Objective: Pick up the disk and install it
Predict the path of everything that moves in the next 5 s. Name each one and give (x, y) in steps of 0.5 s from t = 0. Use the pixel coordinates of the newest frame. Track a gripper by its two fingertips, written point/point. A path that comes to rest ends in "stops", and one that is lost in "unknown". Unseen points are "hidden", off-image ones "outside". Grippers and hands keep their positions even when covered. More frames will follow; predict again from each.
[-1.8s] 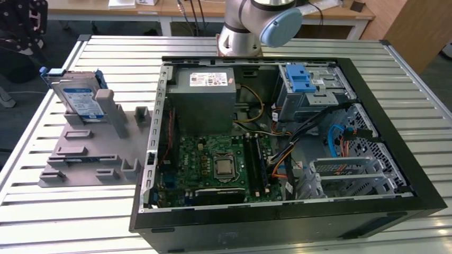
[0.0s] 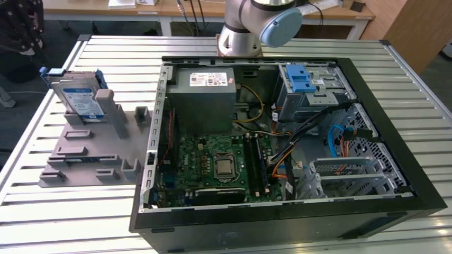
gripper: (43, 65)/(43, 65) (43, 65)/(43, 65) (46, 62)/(46, 63) (51, 57)/(48, 61) (55, 57)/(47, 67) (56, 56)/(46, 72) (57, 59)/(46, 77) (59, 65)/(49, 82) (61, 68)/(51, 86) (62, 70)/(52, 88) (64, 72)/(54, 90)

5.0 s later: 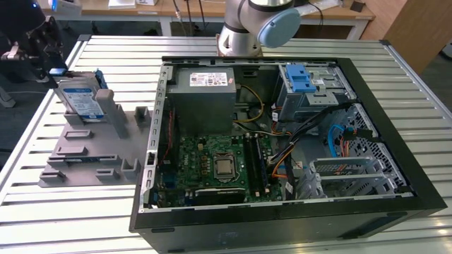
gripper: (64, 72)/(54, 90) (65, 78)/(57, 91) (66, 79)/(58, 92) (67, 80)/(59, 93) (68, 82)/(61, 95) (68, 83)/(61, 96) stops

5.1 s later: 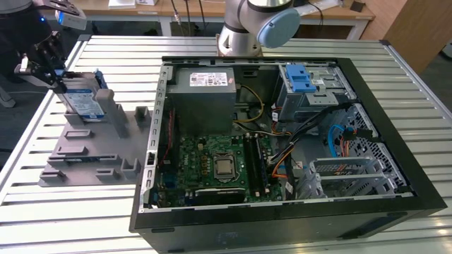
hard disk in blue caddy: (80, 95) (80, 94) (79, 93) (79, 92) (78, 90) (77, 89) (77, 89) (76, 87) (75, 86) stops
gripper: (67, 86)/(63, 95) (67, 85)/(62, 94) (66, 84)/(61, 92) (65, 83)/(60, 91) (64, 81)/(59, 90) (63, 80)/(59, 89) (63, 79)/(58, 88) (62, 78)/(57, 86) (61, 76)/(56, 85) (60, 75)/(55, 84) (59, 73)/(54, 82)

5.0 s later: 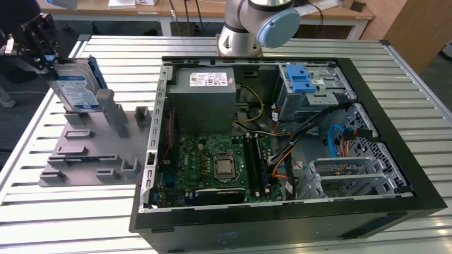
hard disk in blue caddy: (73, 83) (72, 82) (72, 80) (71, 79) (71, 78) (71, 77) (70, 77) (70, 76) stops
gripper: (59, 73)/(54, 82) (58, 72)/(53, 80) (57, 70)/(52, 79) (56, 69)/(51, 78) (55, 68)/(50, 77) (55, 67)/(49, 76) (54, 66)/(49, 75) (53, 65)/(48, 73) (53, 64)/(47, 72) stops

